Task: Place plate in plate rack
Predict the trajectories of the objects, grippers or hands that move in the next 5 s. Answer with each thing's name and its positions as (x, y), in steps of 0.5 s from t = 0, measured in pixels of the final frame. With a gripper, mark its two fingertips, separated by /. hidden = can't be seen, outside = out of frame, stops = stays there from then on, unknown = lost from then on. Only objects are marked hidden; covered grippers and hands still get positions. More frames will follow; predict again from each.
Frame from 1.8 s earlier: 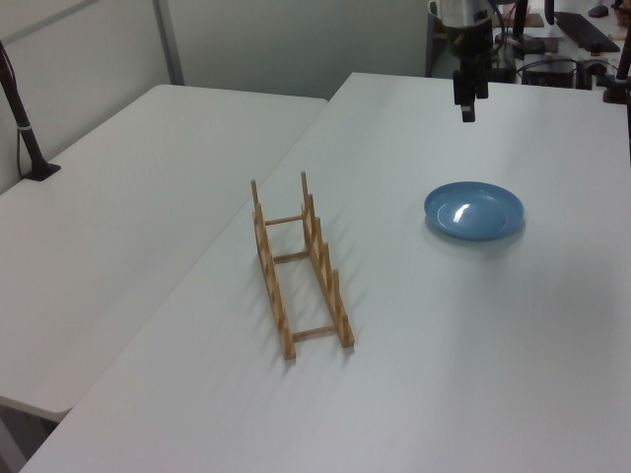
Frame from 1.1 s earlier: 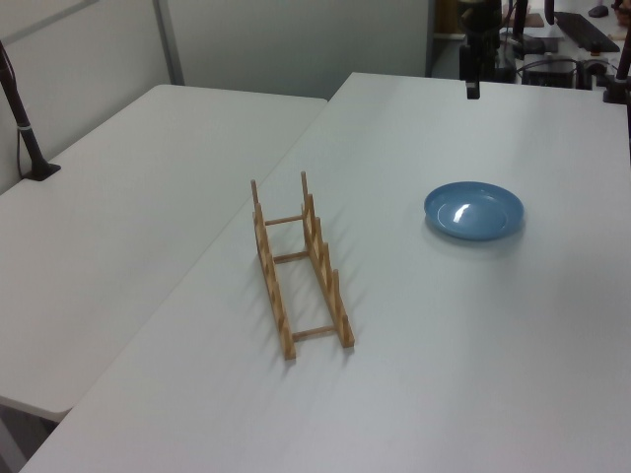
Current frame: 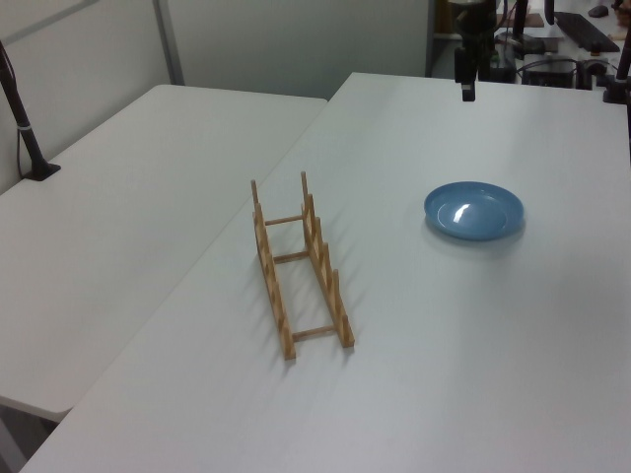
blue plate: (474, 211) (474, 211) (474, 211) (474, 211) (474, 211) (474, 211) (474, 212) (468, 212) (460, 207) (447, 179) (418, 110)
gripper: (484, 80)/(470, 101) (482, 77)/(468, 97) (474, 109)/(459, 127) (470, 152)/(470, 167) (466, 172)/(468, 184) (464, 178)/(466, 189) (463, 185)/(464, 191) (461, 191)/(462, 195) (460, 188)/(460, 190) (449, 155)/(449, 156) (425, 74)/(425, 75)

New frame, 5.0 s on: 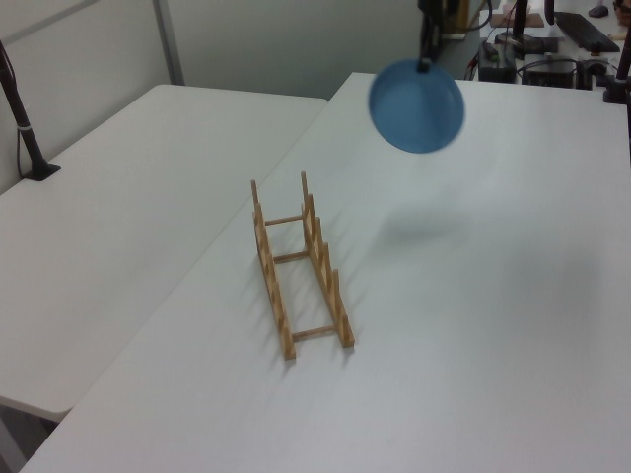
blue plate: (416, 105) (344, 102) (320, 153) (305, 204) (299, 241) (299, 260) (302, 264) (305, 262) (308, 275) (310, 284) (308, 285)
gripper: (422, 70)/(422, 71) (365, 55)/(365, 57) (341, 99)/(340, 102) (343, 150)/(342, 154) (328, 188)/(327, 192) (329, 203)/(328, 206) (329, 217)/(328, 221) (333, 209)/(332, 213) (334, 222)/(333, 226) (337, 233)/(336, 236) (341, 235)/(338, 246)

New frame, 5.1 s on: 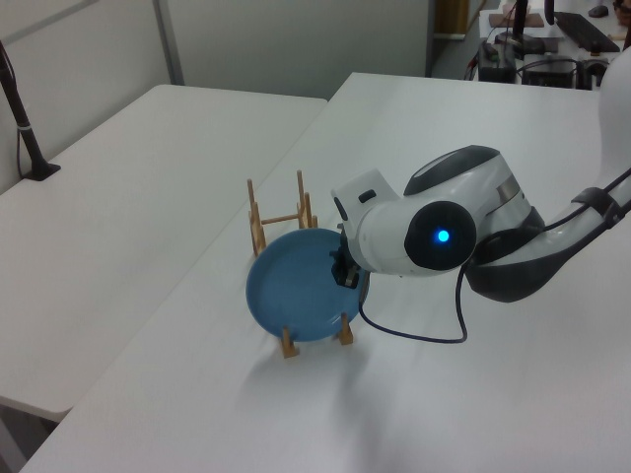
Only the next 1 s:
gripper: (343, 231)/(337, 252) (345, 219)/(334, 257) (364, 240)/(339, 287)

